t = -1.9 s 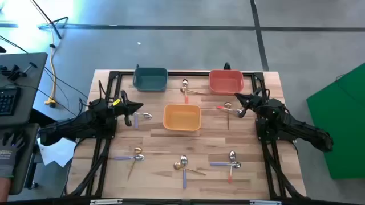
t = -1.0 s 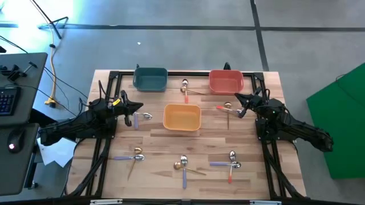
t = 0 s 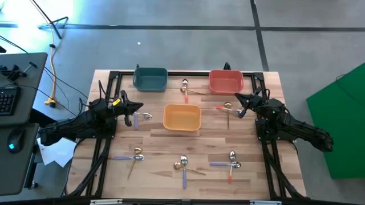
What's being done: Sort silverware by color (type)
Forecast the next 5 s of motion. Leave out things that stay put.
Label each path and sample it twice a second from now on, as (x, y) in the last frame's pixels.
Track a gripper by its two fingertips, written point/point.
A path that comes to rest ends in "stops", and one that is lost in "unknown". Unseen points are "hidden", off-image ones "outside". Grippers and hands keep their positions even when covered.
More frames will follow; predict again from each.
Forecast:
robot's right gripper: (235, 93)/(235, 93) (235, 93)/(235, 93) (235, 93)/(235, 93) (235, 93)/(235, 93) (235, 93)/(235, 93) (236, 93)/(236, 93) (230, 96)/(231, 96) (228, 106)/(231, 102) (232, 112)/(234, 107) (235, 111)/(235, 111) (224, 105)/(224, 105)

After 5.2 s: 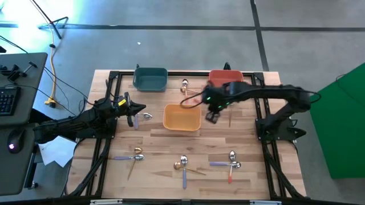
red-handled silver spoon: (220, 103) (182, 114) (183, 117) stops
robot's left gripper: (146, 106)/(146, 106) (146, 107)/(146, 107) (146, 107)/(146, 107) (146, 105)/(146, 105) (147, 107)/(147, 107) (148, 111)/(148, 111) (154, 103)/(154, 103) (169, 96)/(169, 96) (174, 85)/(174, 85) (168, 86)/(168, 86) (159, 91)/(159, 91)
robot's right gripper: (208, 110)/(208, 110) (184, 116)/(184, 116) (186, 119)/(186, 119) (184, 118)/(185, 115) (173, 110)/(173, 110) (191, 97)/(191, 97) (210, 85)/(210, 85) (211, 83)/(211, 83) (205, 81)/(206, 81) (194, 86)/(195, 82) (192, 91)/(193, 87)

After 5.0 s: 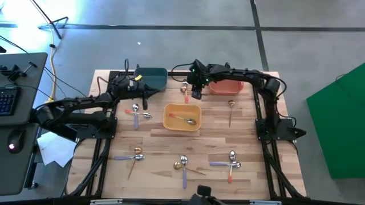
gold spoon: (192, 92) (192, 91) (193, 90) (195, 84) (206, 75) (222, 75) (226, 79) (225, 82) stops
robot's right gripper: (192, 91)/(193, 87) (195, 94)/(196, 91) (195, 93)/(195, 93) (194, 86)/(194, 86) (213, 76)/(213, 76) (225, 76)/(225, 76) (227, 81)/(227, 81) (224, 83)/(224, 83) (227, 85)/(228, 83) (217, 76)/(218, 76) (207, 76)/(207, 76)

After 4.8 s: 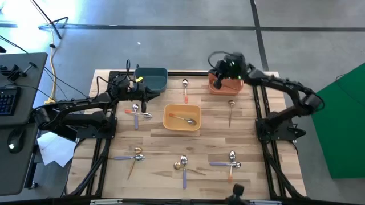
blue-handled silver spoon: (130, 158) (130, 158) (130, 158) (130, 158) (130, 158) (130, 158) (130, 156) (139, 138) (144, 99) (152, 80) (156, 77)
robot's left gripper: (160, 94)/(160, 94) (162, 102)/(162, 103) (149, 127)/(149, 128) (131, 150)/(131, 150) (132, 156)/(132, 160) (130, 156)/(130, 160) (130, 158)/(130, 158) (138, 144)/(138, 144) (145, 99)/(146, 99) (153, 77)/(153, 77) (158, 77)/(158, 77)
robot's right gripper: (208, 72)/(208, 72) (208, 87)/(208, 87) (205, 95)/(205, 95) (205, 94)/(205, 94) (204, 97)/(204, 97) (204, 99)/(204, 99) (204, 100)/(204, 100) (203, 102)/(203, 102) (202, 100)/(202, 100) (203, 95)/(203, 95) (206, 86)/(206, 86)

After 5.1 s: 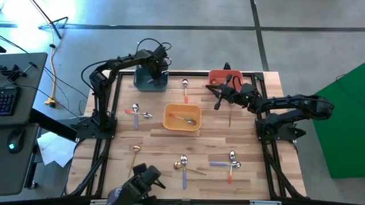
blue-handled silver spoon: (157, 77) (155, 82) (154, 84) stops
robot's left gripper: (157, 76)/(157, 77) (154, 80)/(154, 80) (152, 83)/(152, 84) (151, 76)/(153, 79) (158, 83)/(159, 84) (165, 95)/(165, 96) (166, 99)/(166, 99) stops
robot's right gripper: (206, 86)/(206, 86) (205, 88)/(205, 88) (203, 93)/(203, 93) (203, 93)/(203, 93) (204, 91)/(204, 91) (204, 95)/(204, 95) (205, 98)/(205, 98) (208, 95)/(208, 95) (206, 97)/(207, 95) (211, 132)/(212, 126) (221, 160)/(222, 154)

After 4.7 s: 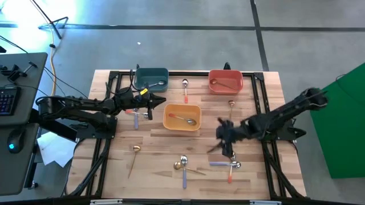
blue-handled silver spoon: (226, 165) hidden hidden hidden hidden hidden (181, 122) (177, 120) (162, 98) (150, 76) (150, 72)
red-handled silver spoon: (231, 166) (231, 166) (231, 166) (231, 166) (225, 162) stops
robot's left gripper: (166, 99)/(166, 100) (166, 101)/(167, 101) (167, 105)/(167, 106) (167, 105)/(167, 105) (167, 111)/(167, 115) (171, 122)/(171, 130) (175, 120)/(175, 128) (176, 119)/(176, 120) (169, 95)/(169, 96) (150, 65)/(150, 66) (149, 62)/(149, 62)
robot's right gripper: (216, 146)/(217, 140) (223, 165)/(223, 159) (225, 169)/(226, 163) (223, 164)/(223, 163) (215, 156)/(215, 155) (191, 129)/(191, 128) (179, 122)/(180, 121) (179, 122)/(179, 120) (183, 110)/(186, 106) (190, 91)/(190, 91) (193, 77)/(193, 77)

